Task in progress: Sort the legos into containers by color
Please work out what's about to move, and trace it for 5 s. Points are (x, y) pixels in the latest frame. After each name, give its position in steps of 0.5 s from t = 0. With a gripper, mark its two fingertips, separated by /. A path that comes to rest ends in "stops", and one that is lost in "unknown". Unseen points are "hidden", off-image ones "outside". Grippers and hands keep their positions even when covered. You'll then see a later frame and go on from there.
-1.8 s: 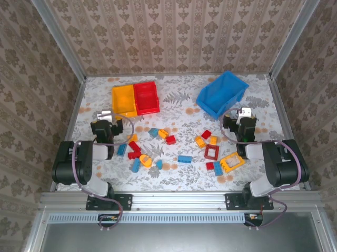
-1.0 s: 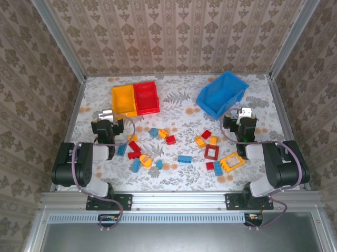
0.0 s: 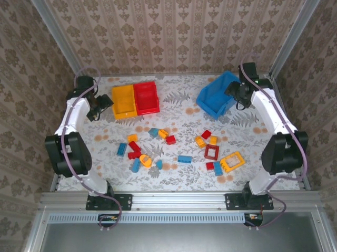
yellow bin: (124, 101) (124, 101) (124, 101) (127, 101) (141, 102) (150, 104) stops
red bin: (146, 98) (146, 98) (146, 98) (149, 98) (163, 99) (173, 104) stops
blue bin: (222, 94) (221, 95) (218, 96) (212, 99) (205, 100) stops
robot's left gripper: (96, 115)/(109, 106) (101, 113)/(113, 105) (106, 109)/(117, 104) (113, 105)/(118, 103) (132, 104)/(133, 104) (140, 106)/(141, 106) (133, 102)/(143, 101) (152, 110)/(165, 110) (161, 134)/(173, 138) stops
robot's right gripper: (231, 93)/(243, 101) (229, 97)/(236, 102) (231, 102)/(233, 103) (227, 102)/(229, 103) (217, 102)/(220, 103) (215, 101)/(217, 101) (214, 99)/(222, 100) (219, 131)/(226, 132) (212, 152)/(218, 153) (215, 152)/(220, 154) (217, 151)/(218, 152)

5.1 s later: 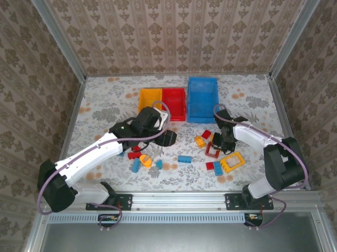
red lego window frame: (213, 150) (202, 108) stops
yellow lego window frame: (232, 162) (232, 162) (232, 162) (232, 162) (232, 162) (232, 162) (232, 162) (232, 162) (232, 162) (232, 162) (233, 150)
robot's left gripper: (162, 133)/(174, 138) (165, 111)/(178, 114) (166, 111)/(178, 114) (167, 115)/(179, 118) (173, 130)/(184, 137) (177, 152)/(182, 165) (180, 151)/(183, 165) (205, 144)/(209, 159) (226, 148)/(230, 160) (228, 154)/(231, 162) (232, 148)/(233, 149)
robot's right gripper: (218, 149)/(219, 150) (207, 107)/(208, 107) (203, 107)/(206, 107) (203, 101)/(208, 102) (214, 109)/(221, 111) (213, 145)/(224, 147) (215, 149)/(226, 151) (230, 136)/(242, 140) (257, 122)/(270, 129) (257, 126)/(271, 132) (256, 127)/(269, 133)

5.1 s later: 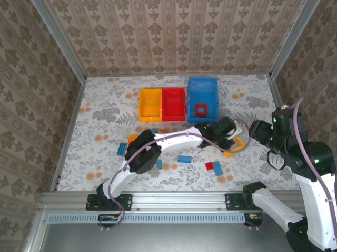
yellow lego window frame: (233, 146) (201, 118) (175, 96) (175, 100) (175, 103) (175, 107) stops
long blue lego brick: (122, 150) hidden hidden hidden hidden hidden hidden hidden (126, 143) (136, 128) (146, 112)
robot's left gripper: (229, 141)/(229, 142) (169, 91)/(171, 91) (168, 95)/(169, 95) (169, 99)/(170, 99) (168, 103)/(173, 103) (162, 93)/(169, 92) (120, 142)/(133, 139) (111, 156)/(126, 153) (113, 154)/(125, 152) (116, 147)/(122, 147) (144, 105)/(149, 105)
robot's right gripper: (255, 127)/(268, 133) (221, 117)/(231, 119) (200, 109)/(209, 111) (201, 108)/(210, 110) (200, 109)/(210, 111) (200, 112)/(210, 113) (164, 139)/(173, 134) (157, 141)/(166, 136) (157, 141)/(166, 137) (161, 136)/(170, 133) (182, 109)/(192, 111)

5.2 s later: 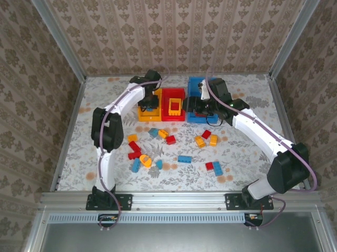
small red lego brick: (171, 140) (171, 140) (171, 140) hidden hidden hidden hidden (200, 101) hidden (200, 101) (200, 101)
robot's left gripper: (147, 108)/(152, 108) (146, 111)/(155, 111) (139, 111)/(151, 109) (127, 136)/(141, 134) (127, 138)/(141, 137) (144, 126)/(156, 126) (156, 118)/(168, 119) (153, 120)/(165, 121) (151, 139)/(164, 134) (158, 141)/(168, 134) (161, 136)/(165, 133)
robot's right gripper: (183, 106)/(193, 108) (185, 111)/(196, 113) (171, 140)/(184, 135) (168, 146)/(180, 140) (168, 142)/(175, 140) (191, 111)/(198, 111) (196, 97)/(204, 99) (195, 94)/(204, 96) (183, 121)/(195, 119) (183, 132)/(194, 130) (184, 133)/(194, 130)

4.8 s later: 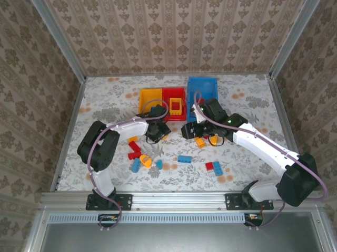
curved yellow lego brick: (163, 134) (164, 127) (170, 113) (174, 107) stops
rounded blue lego brick: hidden (153, 130) (153, 130) (153, 130) (153, 130) (153, 130) (154, 131) (154, 129) (152, 116) (150, 101) (151, 103)
robot's left gripper: (160, 138)/(166, 133) (162, 127)/(165, 125) (170, 99)/(174, 98) (170, 105)/(179, 104) (157, 100)/(167, 97) (148, 134)/(159, 125) (150, 133)/(157, 125) (154, 133)/(157, 128) (149, 114)/(153, 110) (146, 103)/(152, 100) (146, 105)/(156, 100)
robot's right gripper: (183, 133)/(194, 130) (190, 126)/(201, 125) (192, 112)/(203, 113) (192, 112)/(203, 113) (188, 118)/(199, 117) (174, 134)/(185, 128) (174, 134)/(185, 129) (172, 134)/(183, 128) (177, 117)/(188, 114) (172, 104)/(184, 102) (199, 121)/(212, 123)

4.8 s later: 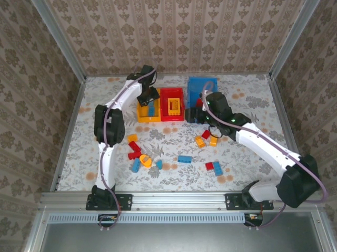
small red lego brick: (206, 134) (206, 134) (206, 135) (205, 135) (204, 124) (201, 109) (200, 107) hidden hidden (200, 107) (200, 107)
robot's left gripper: (146, 104)/(155, 99) (155, 112)/(168, 109) (153, 120)/(166, 119) (153, 120)/(166, 119) (152, 120)/(165, 119) (148, 124)/(160, 123) (134, 136)/(147, 134) (123, 142)/(138, 138) (128, 139)/(136, 138) (147, 107)/(155, 106) (167, 103)/(174, 103)
robot's right gripper: (187, 113)/(201, 112) (201, 129)/(214, 133) (202, 130)/(214, 133) (201, 131)/(211, 134) (204, 126)/(208, 127) (201, 101)/(205, 102) (197, 99)/(206, 100) (167, 127)/(178, 122) (165, 138)/(175, 134) (181, 136)/(193, 131) (188, 143)/(201, 137)

